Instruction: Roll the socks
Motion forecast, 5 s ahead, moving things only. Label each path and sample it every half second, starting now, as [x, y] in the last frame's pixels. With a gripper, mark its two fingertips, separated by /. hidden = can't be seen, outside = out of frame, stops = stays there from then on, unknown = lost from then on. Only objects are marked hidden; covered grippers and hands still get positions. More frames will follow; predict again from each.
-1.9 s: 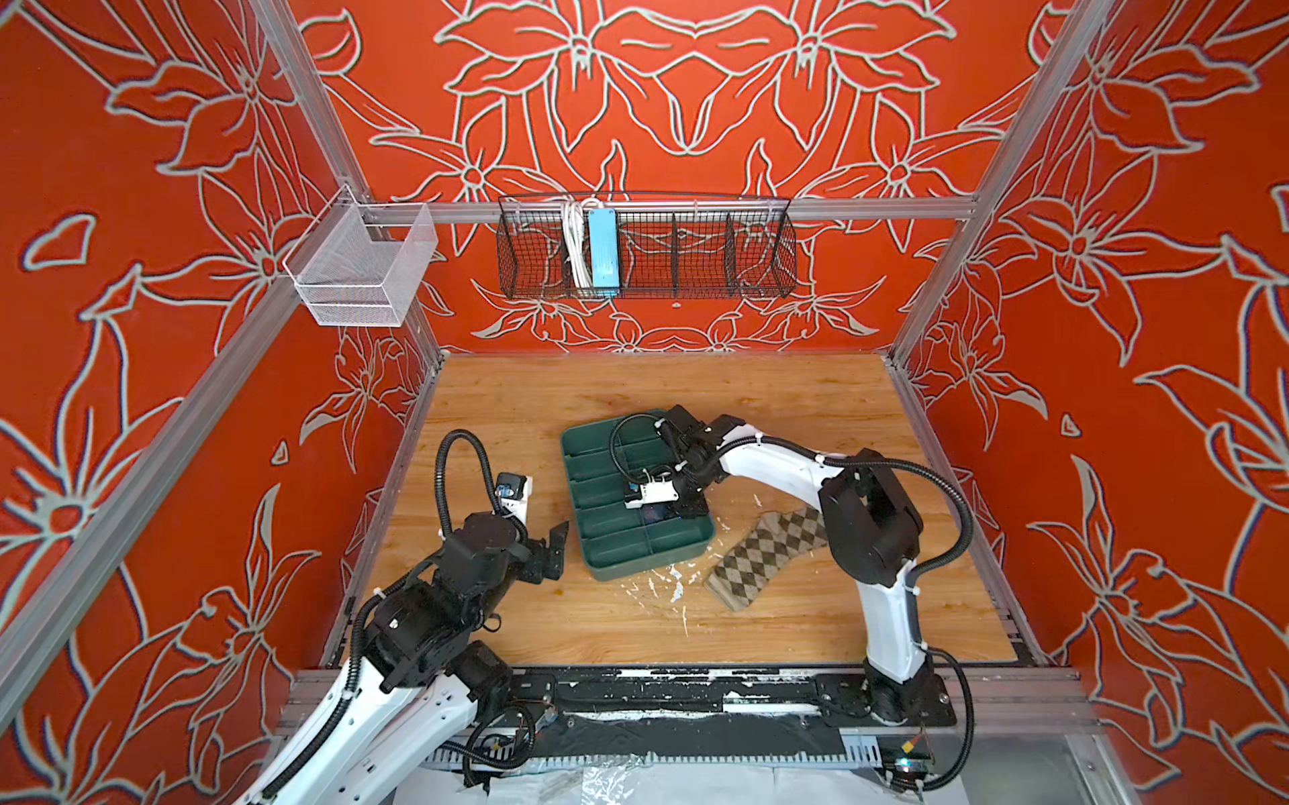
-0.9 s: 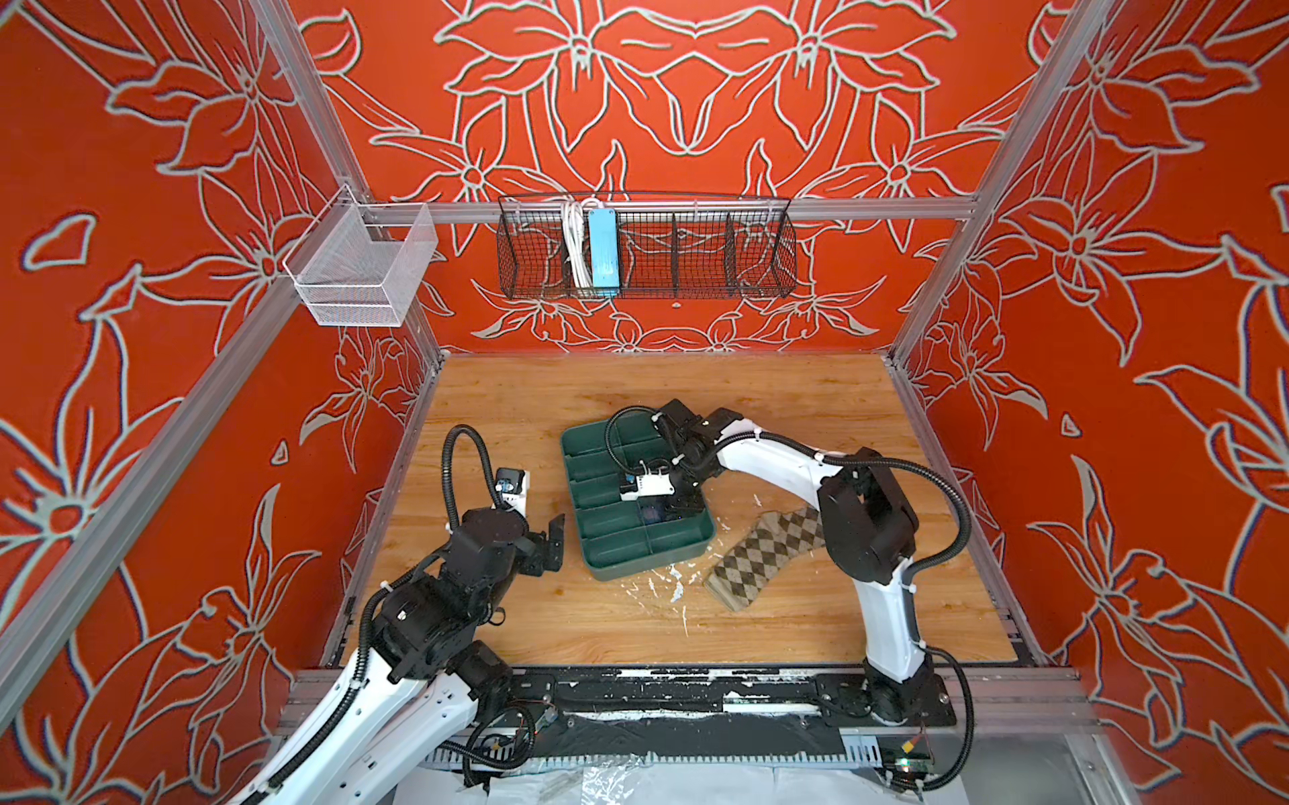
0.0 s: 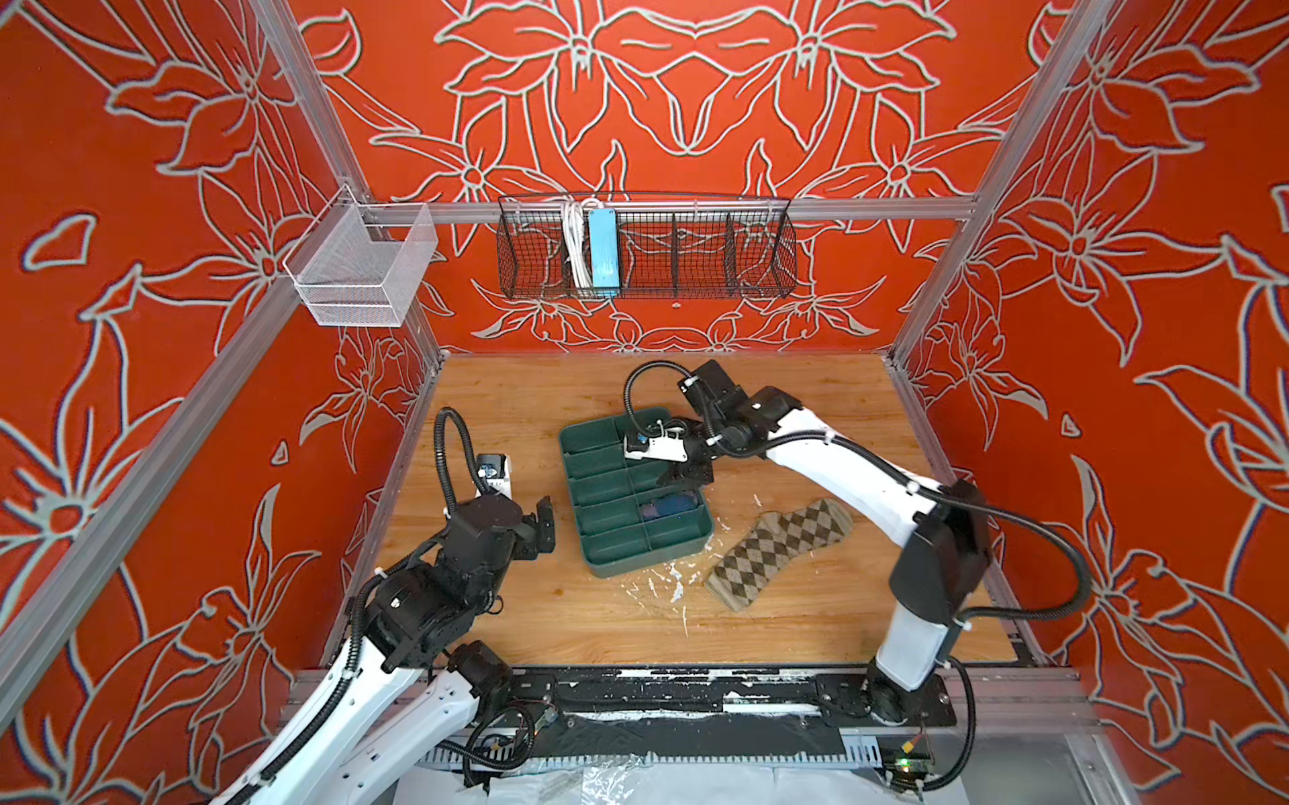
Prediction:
green divided tray: [634, 491] [634, 491] [634, 491] [634, 491] [634, 490] [631, 492] [624, 498] [584, 499] [538, 499] [514, 499] [514, 499]
dark blue rolled socks: [667, 505] [667, 505] [667, 505] [667, 505] [667, 505] [664, 507] [658, 512] [616, 523] hidden hidden hidden
robot's left gripper: [486, 499]/[547, 499] [527, 505]/[577, 500] [570, 536]/[602, 509] [658, 510]/[690, 488] [689, 503]/[708, 491] [692, 505]/[709, 496] [694, 503]/[699, 501] [641, 527]/[645, 527] [591, 534]/[594, 534] [559, 520]/[589, 522] [612, 489]/[655, 502]
robot's right gripper: [657, 483]/[656, 454] [728, 413]/[741, 407] [783, 465]/[820, 469] [796, 505]/[843, 517] [810, 516]/[855, 530] [808, 521]/[856, 535] [806, 524]/[854, 537] [795, 526]/[842, 538] [781, 531]/[819, 541] [763, 509]/[808, 521] [779, 508]/[828, 523]

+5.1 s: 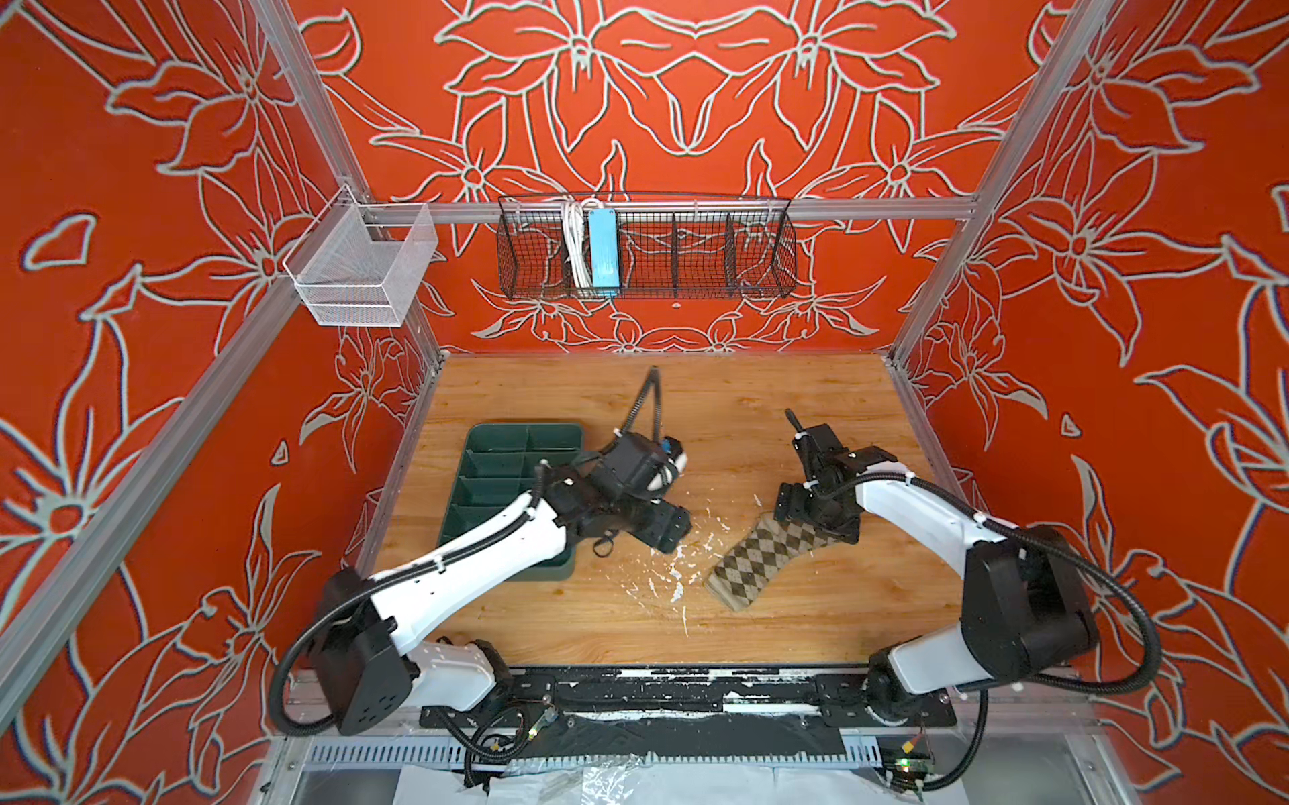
brown argyle socks: [775, 551] [775, 551] [753, 540] [730, 529] [725, 527] [725, 527] [725, 527] [721, 523] [717, 520] stops
robot's left gripper: [647, 504]/[687, 526] [696, 539]/[729, 555] [653, 510]/[698, 529] [618, 523]/[659, 555] [624, 513]/[669, 533] [679, 479]/[718, 482] [708, 474]/[742, 473] [701, 462]/[734, 458] stops
robot's right gripper: [783, 517]/[832, 532] [777, 519]/[824, 533] [707, 497]/[751, 499] [668, 479]/[709, 477] [724, 519]/[771, 517] [760, 552]/[811, 556] [758, 556]/[808, 563] [755, 565]/[804, 572] [736, 575]/[786, 577] [745, 542]/[796, 540] [739, 553]/[786, 545]

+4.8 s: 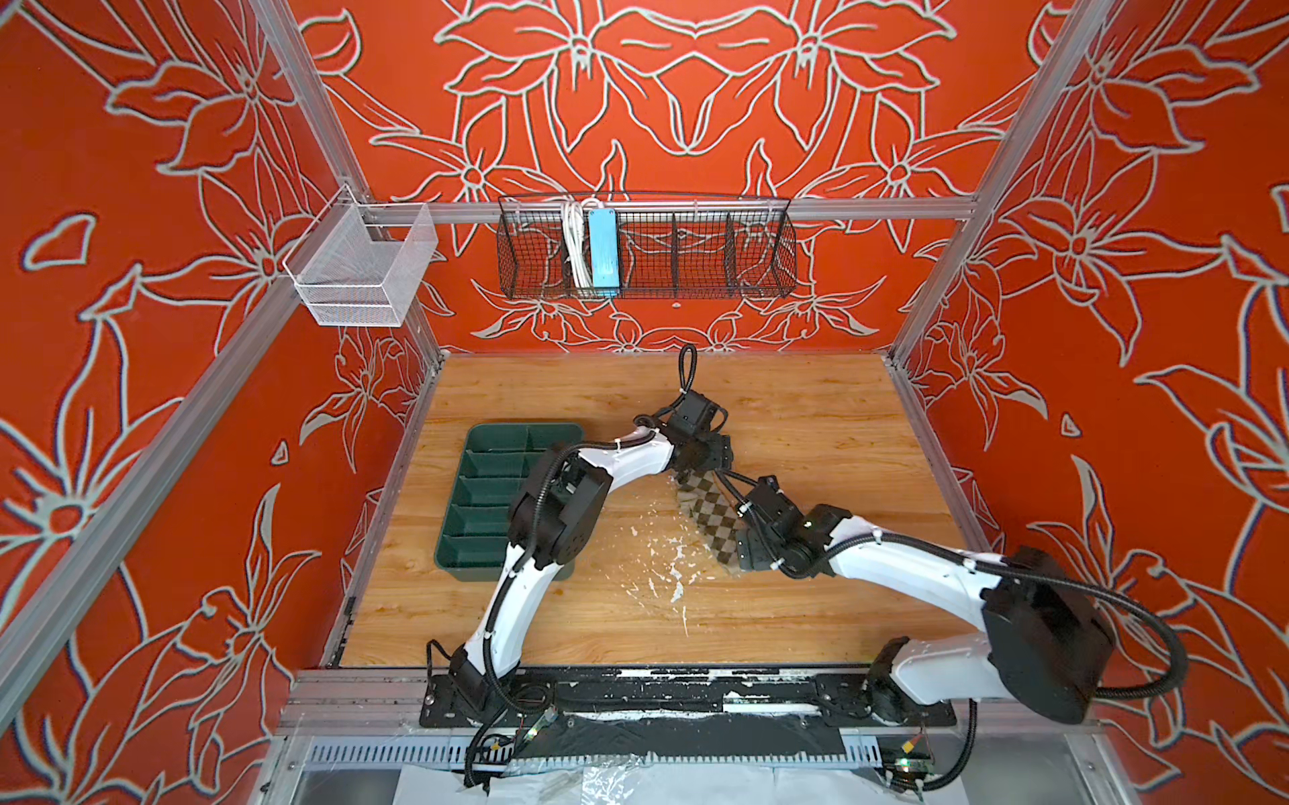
brown argyle socks: [713, 517] [703, 515] [689, 511] [689, 511] [689, 507] [689, 507] [689, 507] [689, 507] [689, 507] [693, 518] [695, 525]
robot's left gripper: [698, 457]/[731, 455] [699, 454]/[732, 453] [699, 454]/[732, 453] [699, 453]/[732, 451] [700, 455]/[733, 454] [702, 416]/[743, 419] [657, 471]/[686, 521] [625, 531]/[636, 582] [622, 535]/[633, 584] [622, 535]/[631, 585] [660, 573]/[653, 620]
robot's right gripper: [747, 548]/[796, 541] [714, 558]/[761, 549] [682, 561]/[730, 551] [684, 562]/[732, 550] [696, 528]/[744, 511] [749, 510]/[791, 488] [750, 589]/[757, 544] [722, 594]/[716, 559] [706, 577]/[703, 566] [698, 582]/[698, 580] [699, 600]/[699, 599]

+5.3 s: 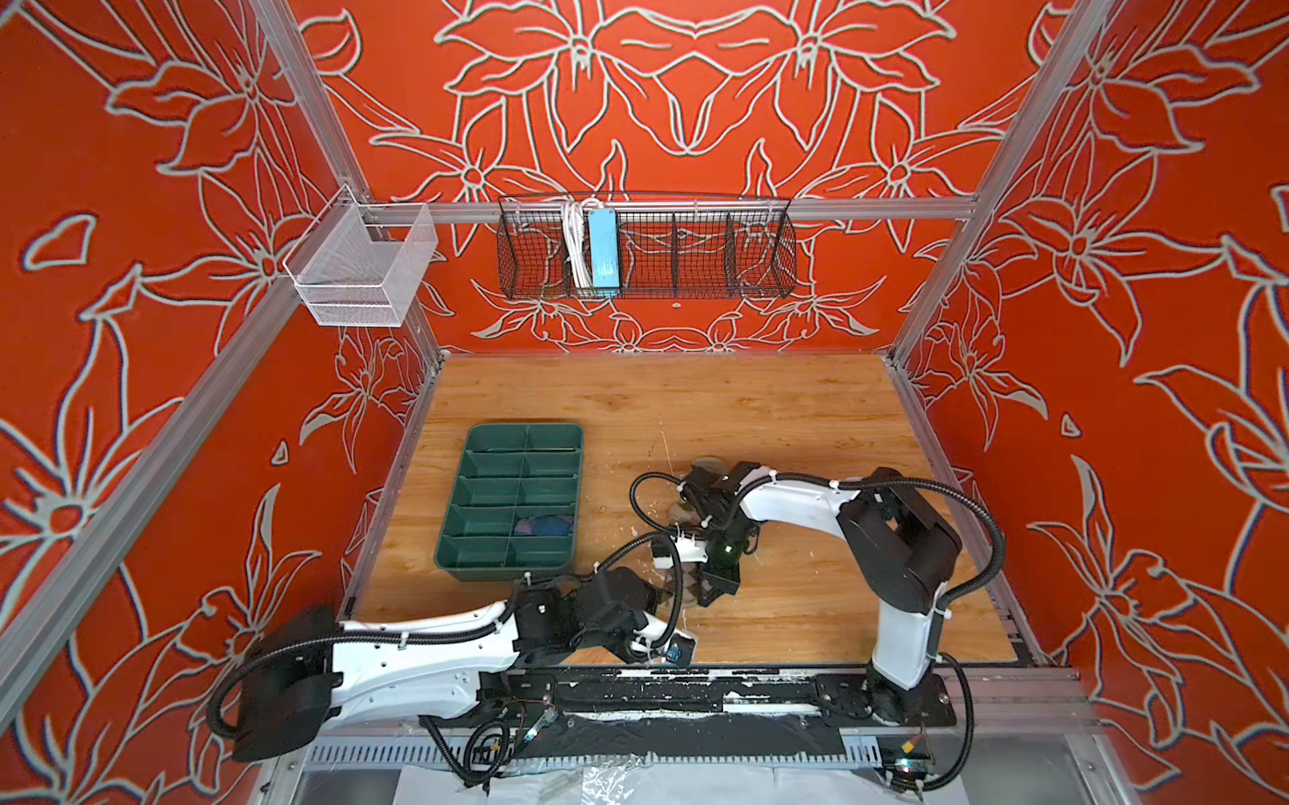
robot's left gripper: [671, 595]/[661, 633] [676, 590]/[671, 623] [678, 594]/[678, 596] [682, 600]/[682, 601] [688, 594]/[688, 596] [690, 592]/[690, 593] [691, 592]/[691, 594] [691, 592]/[691, 593] [682, 557]/[687, 573] [630, 489]/[643, 514] [671, 604]/[659, 631]
robot's right gripper: [703, 606]/[703, 604] [703, 603]/[703, 602] [702, 598]/[702, 597] [712, 547]/[718, 531] [774, 494]/[797, 469] [748, 604]/[742, 572] [718, 615]/[710, 585] [712, 593]/[711, 579] [713, 604]/[712, 601] stops

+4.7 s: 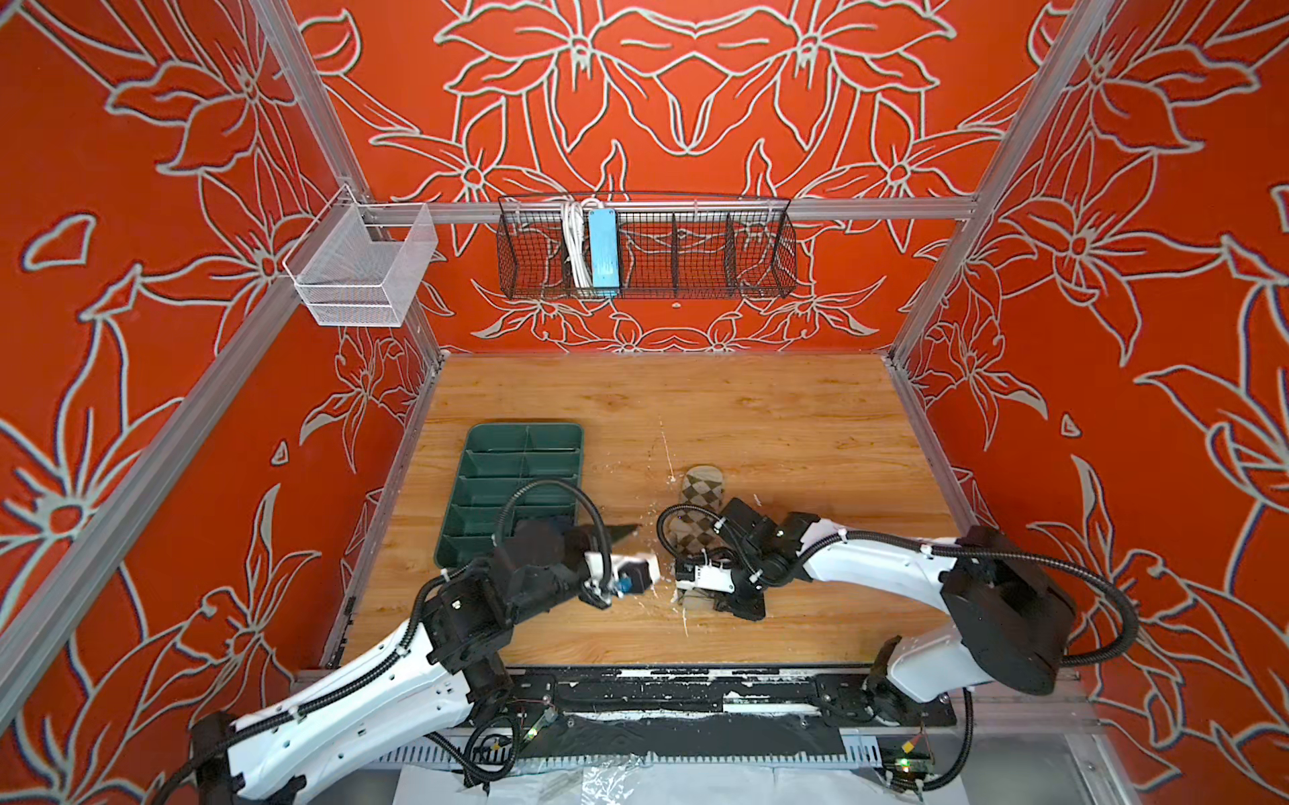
robot's left gripper: [641, 527]/[647, 559] [682, 603]/[672, 628] [693, 588]/[692, 593] [693, 592]/[693, 594] [688, 589]/[688, 591] [688, 587]/[688, 589] [688, 591]/[688, 592] [683, 590]/[684, 596] [660, 523]/[666, 545] [624, 518]/[627, 545] [663, 605]/[648, 627]
robot's right gripper: [717, 610]/[717, 607] [717, 608]/[717, 606] [717, 608]/[717, 605] [726, 584]/[728, 572] [775, 515]/[790, 492] [736, 612]/[729, 577] [709, 606]/[705, 577] [699, 590]/[698, 587] stops

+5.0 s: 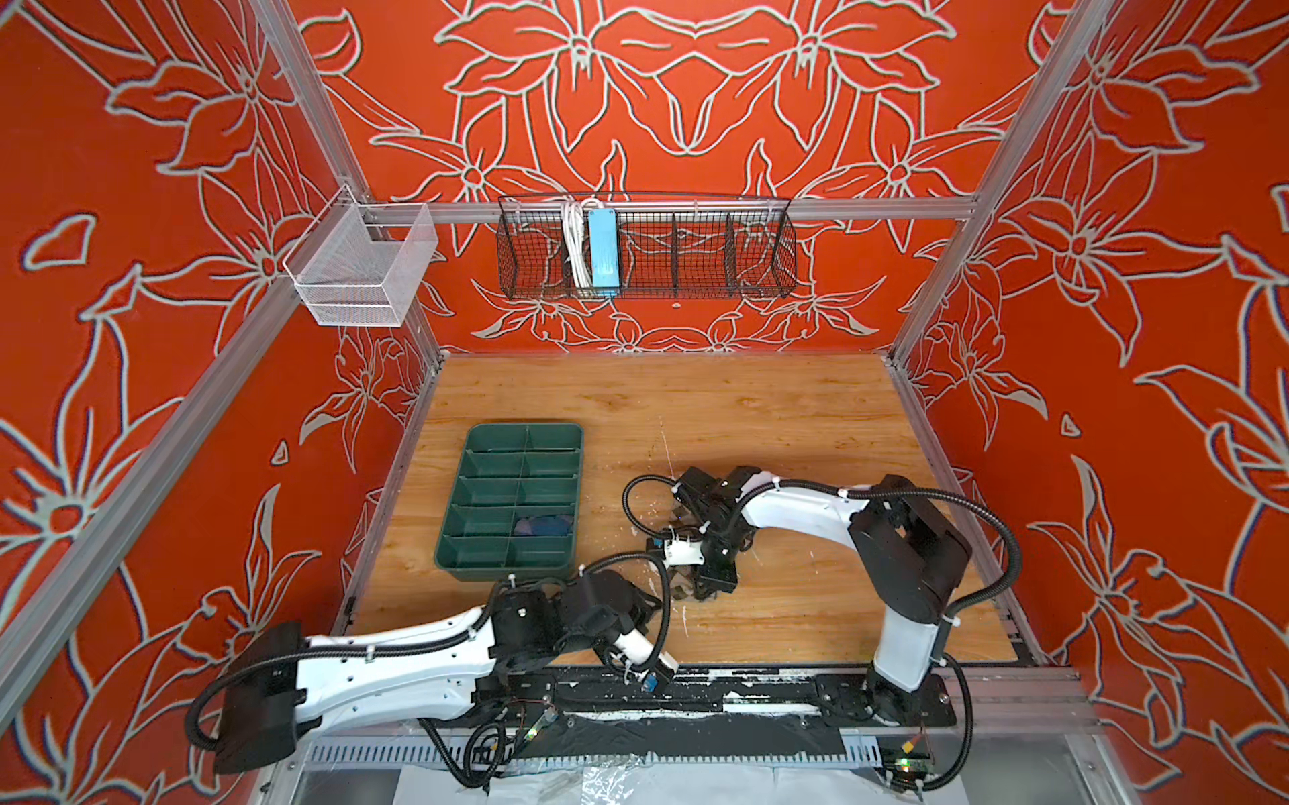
robot's left gripper: [661, 603]/[647, 625] [690, 578]/[684, 601] [687, 581]/[687, 584] [685, 575]/[685, 578] [683, 585]/[683, 587] [683, 583]/[683, 585] [683, 584]/[684, 586] [680, 577]/[682, 582] [633, 484]/[649, 508] [623, 498]/[637, 529] [679, 585]/[674, 618]
robot's right gripper: [699, 597]/[699, 594] [699, 597]/[699, 595] [702, 591]/[702, 588] [725, 560]/[730, 539] [770, 518]/[789, 487] [736, 613]/[728, 578] [704, 601]/[700, 570] [697, 584]/[696, 579] [707, 596]/[706, 590] stops

